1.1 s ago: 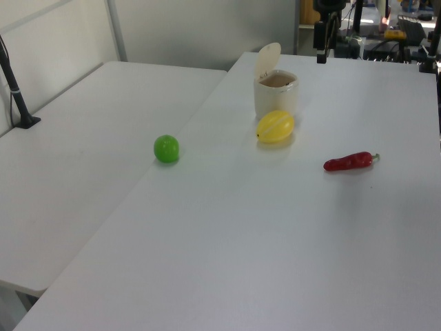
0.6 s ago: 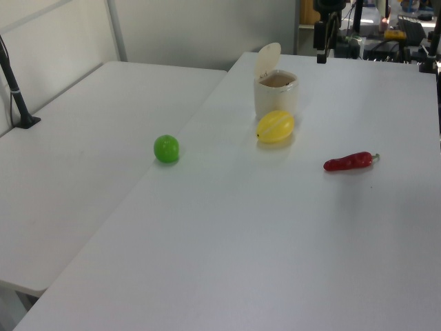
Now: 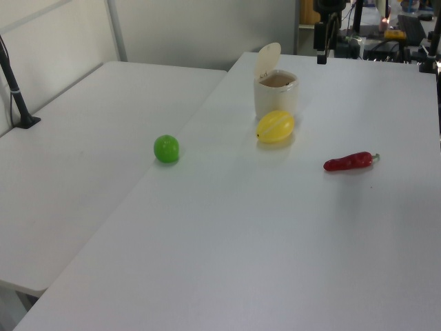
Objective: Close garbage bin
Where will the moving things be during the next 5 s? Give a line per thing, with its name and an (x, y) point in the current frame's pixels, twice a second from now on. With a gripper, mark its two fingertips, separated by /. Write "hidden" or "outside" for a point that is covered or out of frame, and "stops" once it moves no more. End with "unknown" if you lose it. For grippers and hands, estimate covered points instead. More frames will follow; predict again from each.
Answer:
white garbage bin lid: (268, 61) (268, 61) (268, 61) (268, 61) (268, 61) (268, 61) (268, 61) (268, 61) (269, 62) (271, 64) (273, 69)
gripper: (331, 50)/(321, 64) (329, 56)/(324, 66) (326, 63)/(326, 63) (316, 57)/(316, 57) (290, 40)/(290, 40) (274, 29)/(274, 29) (270, 30)/(270, 30) (268, 34)/(268, 34) (270, 42)/(270, 42) (275, 52)/(275, 52) (280, 62)/(280, 62)

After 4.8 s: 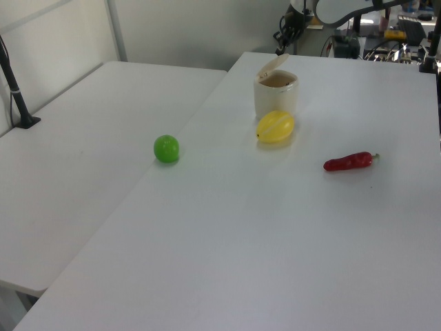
white garbage bin lid: (272, 66) (274, 72) (275, 73) (275, 77) stops
gripper: (279, 55)/(279, 55) (281, 67)/(280, 67) (281, 70)/(281, 71) (283, 77)/(283, 77) (283, 81)/(283, 81) (283, 81)/(283, 82) (283, 81)/(283, 82) (283, 81)/(283, 81) (283, 81)/(283, 81) (283, 74)/(283, 74) (291, 55)/(291, 55)

